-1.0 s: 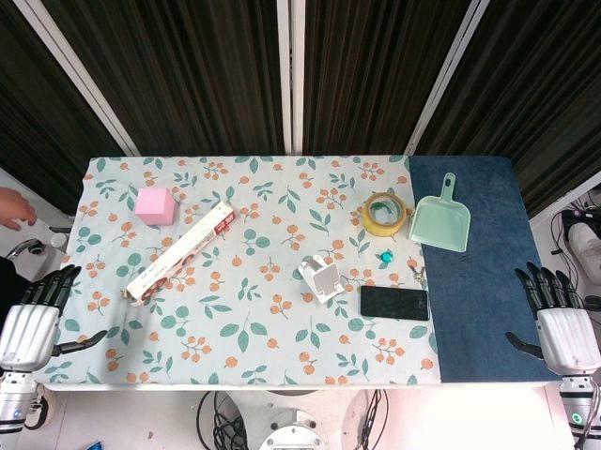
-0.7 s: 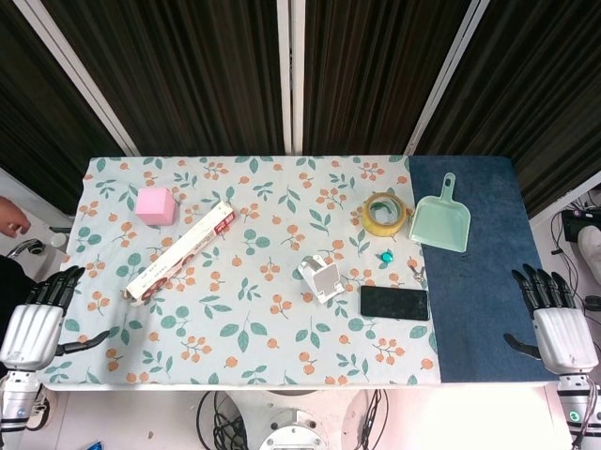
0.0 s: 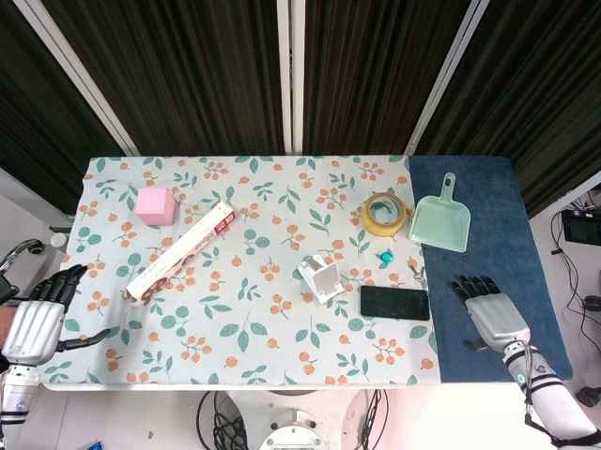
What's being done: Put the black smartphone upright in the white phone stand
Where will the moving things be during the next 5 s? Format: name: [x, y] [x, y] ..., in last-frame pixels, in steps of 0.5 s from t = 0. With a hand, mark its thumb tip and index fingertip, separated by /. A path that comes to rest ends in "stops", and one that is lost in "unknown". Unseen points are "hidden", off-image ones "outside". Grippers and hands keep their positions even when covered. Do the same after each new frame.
black smartphone: [394, 303] [394, 303] [394, 303] [394, 303] [394, 303] [393, 302] [390, 299] [391, 290] [392, 266] [382, 245] [355, 249]
left robot hand: [110, 330]/[87, 266] [117, 337]/[99, 275] [114, 338]/[94, 277] [111, 338]/[91, 278] [110, 338]/[90, 278] [109, 340]/[90, 280] [108, 340]/[88, 280] [107, 340]/[87, 280] [106, 340]/[87, 280] [106, 339]/[85, 279] [104, 337]/[82, 277]
right robot hand: [464, 342]/[450, 282] [413, 335]/[402, 278] [405, 323]/[393, 274] [402, 325]/[390, 280] [402, 323]/[391, 281] [400, 320]/[391, 283] [398, 317]/[389, 279] [400, 307]/[391, 271] [403, 283]/[392, 245] [395, 256]/[376, 230] [367, 246]/[336, 248]

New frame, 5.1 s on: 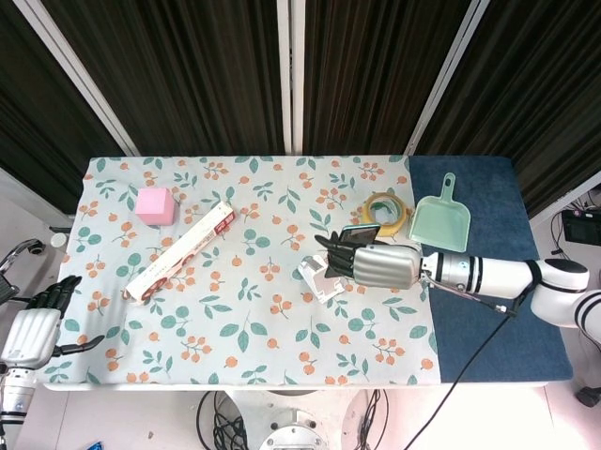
black smartphone: [349, 250] [336, 263] [333, 262] [327, 266] [325, 268] stops
left robot hand: [104, 337]/[82, 277] [100, 335]/[76, 277] [97, 334]/[70, 276] stops
right robot hand: [362, 244]/[328, 251] [348, 258]/[313, 260] [347, 256]/[309, 259] [339, 259]/[300, 261] [338, 261]/[297, 263] [340, 260]/[298, 265] [340, 262]/[287, 268] stops

